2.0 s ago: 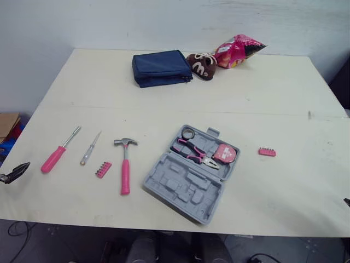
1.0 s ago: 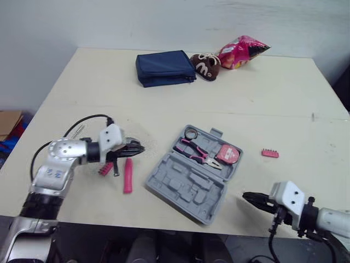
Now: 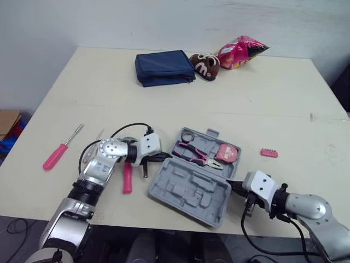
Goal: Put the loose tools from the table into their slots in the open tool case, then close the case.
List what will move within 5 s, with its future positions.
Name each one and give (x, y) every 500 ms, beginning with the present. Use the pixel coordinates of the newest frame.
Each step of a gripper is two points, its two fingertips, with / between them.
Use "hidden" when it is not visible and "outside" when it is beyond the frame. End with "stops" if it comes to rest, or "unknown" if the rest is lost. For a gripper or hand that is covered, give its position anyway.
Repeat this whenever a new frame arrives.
clear tester screwdriver: (92, 148) (89, 149) (89, 149) (89, 149) (89, 149) (88, 149) (88, 150) (88, 150) (102, 152) (158, 162) (185, 173)
left gripper: (171, 155)/(172, 157) (164, 160)/(165, 162) (164, 162)/(165, 163) (104, 139)/(106, 142) (39, 146)/(53, 155) (19, 151)/(40, 161) (66, 151)/(87, 157) (83, 151)/(93, 155) (100, 152)/(103, 155) (156, 158)/(157, 164) (177, 171)/(178, 176)
right gripper: (226, 180)/(226, 182) (223, 171)/(222, 173) (221, 165)/(221, 168) (283, 164)/(277, 174) (309, 164)/(295, 183) (310, 160)/(292, 188) (270, 153)/(257, 187) (259, 150)/(246, 185) (258, 148)/(244, 182) (255, 145)/(242, 178) (254, 144)/(240, 177)

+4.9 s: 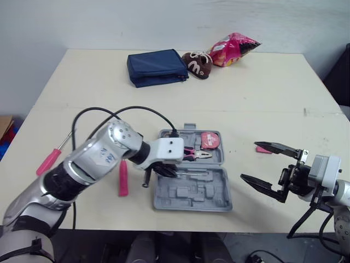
grey plastic tool case: (193, 172) (193, 172) (193, 172) (193, 170) (193, 169) (192, 166) stops
clear tester screwdriver: (185, 174) (186, 172) (186, 170) (187, 170) (188, 168) (188, 164) stops
left gripper: (177, 171)/(177, 176) (179, 169)/(180, 174) (182, 168)/(183, 173) (183, 167)/(183, 172) (184, 166)/(183, 170) (184, 161)/(183, 167) (187, 158)/(185, 167) (187, 158)/(186, 165) (188, 158)/(187, 163) (188, 160)/(188, 163) (186, 162)/(185, 166)
right gripper: (254, 142)/(240, 175) (255, 150)/(242, 183) (257, 157)/(244, 191) (257, 157)/(243, 190) (255, 155)/(241, 188) (255, 153)/(241, 186) (256, 156)/(243, 189) (257, 155)/(243, 188) stops

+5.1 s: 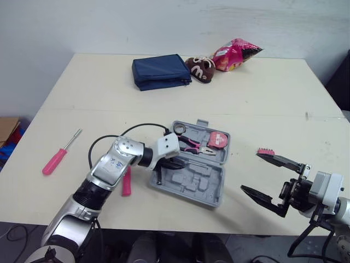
grey plastic tool case: (193, 164) (193, 164) (193, 164) (193, 164) (193, 164) (190, 165) (190, 165) (187, 164) (185, 164) (187, 164) (190, 164)
clear tester screwdriver: (187, 162) (187, 162) (187, 162) (187, 162) (187, 162) (183, 163) (183, 163) (181, 163) (179, 163) (180, 163) (183, 162)
pink-handled claw hammer: (126, 166) (126, 166) (126, 166) (126, 166) (126, 166) (123, 169) (123, 169) (121, 170) (118, 171) (120, 170) (123, 169)
left gripper: (186, 163)/(185, 167) (189, 157)/(189, 160) (191, 159)/(191, 163) (188, 155)/(187, 158) (184, 142)/(183, 146) (68, 131)/(87, 151) outside outside (46, 159)/(70, 175) (64, 161)/(89, 173) (87, 164)/(112, 172)
right gripper: (255, 154)/(241, 186) (255, 149)/(240, 181) (256, 155)/(241, 186) (259, 156)/(243, 188) (262, 150)/(246, 182) (320, 153)/(301, 184) (349, 162)/(339, 189) (316, 154)/(305, 185) (282, 146)/(270, 180) (268, 147)/(257, 183) (258, 150)/(249, 187)

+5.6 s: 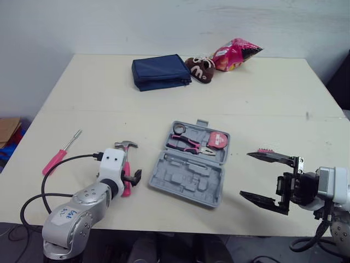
pink-handled claw hammer: (126, 168) (148, 168) (170, 169) (188, 170) (194, 175) (193, 174) (192, 173) (192, 173) (192, 173) (192, 174) (191, 176)
left gripper: (114, 167)/(141, 170) (138, 165)/(154, 171) (162, 164)/(168, 173) (182, 164)/(180, 175) (189, 169)/(186, 178) (190, 167)/(186, 178) (192, 164)/(187, 178) (199, 160)/(196, 169) (193, 165)/(192, 168) (194, 171)/(193, 174) (195, 174)/(194, 177)
right gripper: (247, 154)/(240, 192) (252, 159)/(244, 196) (256, 163)/(249, 199) (261, 169)/(253, 203) (264, 178)/(255, 212) (264, 178)/(254, 212) (265, 178)/(254, 212) (265, 175)/(254, 209) stops

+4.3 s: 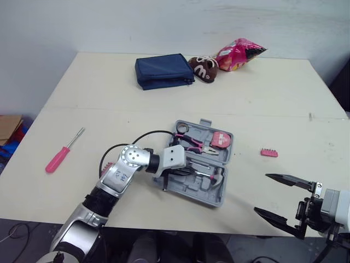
grey plastic tool case: (193, 164) (193, 166) (193, 167) (193, 167) (192, 166) (189, 165) (188, 164) (183, 164) (188, 164) stops
clear tester screwdriver: (186, 162) (186, 164) (186, 165) (186, 165) (186, 164) (182, 163) (181, 163) (177, 163) (182, 162) stops
pink-handled claw hammer: (192, 173) (191, 175) (191, 176) (191, 176) (191, 174) (187, 174) (185, 175) (182, 174) (186, 173) stops
pink screwdriver bit holder: (107, 169) (108, 172) (109, 174) hidden (104, 173) (100, 176) (98, 176) (94, 179) (100, 175) (100, 175) (121, 172)
left gripper: (194, 170)/(192, 173) (195, 173)/(194, 176) (196, 174)/(195, 177) (190, 158)/(189, 161) (109, 132)/(120, 150) (18, 153)/(27, 168) (0, 158)/(13, 172) (27, 162)/(51, 177) (79, 173)/(100, 185) (92, 169)/(112, 181) (116, 166)/(128, 178)
right gripper: (265, 175)/(254, 208) (265, 173)/(253, 207) (264, 172)/(252, 205) (273, 170)/(260, 203) (310, 172)/(295, 203) (332, 174)/(315, 203) (327, 172)/(311, 201) (285, 167)/(274, 199) (253, 158)/(243, 195) (252, 157)/(242, 193) (251, 156)/(240, 192)

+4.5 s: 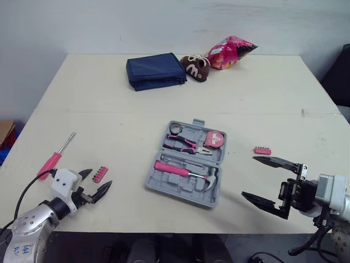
pink screwdriver bit holder: (100, 175) (121, 172) (142, 169) (156, 169) (159, 173) (160, 174) stops
left gripper: (92, 169)/(112, 181) (116, 166)/(128, 178) (140, 163)/(144, 175) (157, 164)/(155, 175) (159, 168)/(157, 177) (159, 169)/(157, 177) (161, 169)/(159, 179) (164, 169)/(161, 182) (165, 169)/(163, 183) (160, 170)/(159, 177) (158, 171)/(157, 173)
right gripper: (252, 157)/(242, 193) (251, 156)/(240, 192) (250, 156)/(239, 191) (248, 154)/(237, 189) (247, 154)/(236, 188) (251, 161)/(239, 195) (258, 172)/(248, 206) (260, 175)/(250, 208) (258, 170)/(246, 203) (253, 163)/(241, 197) (249, 159)/(238, 193)

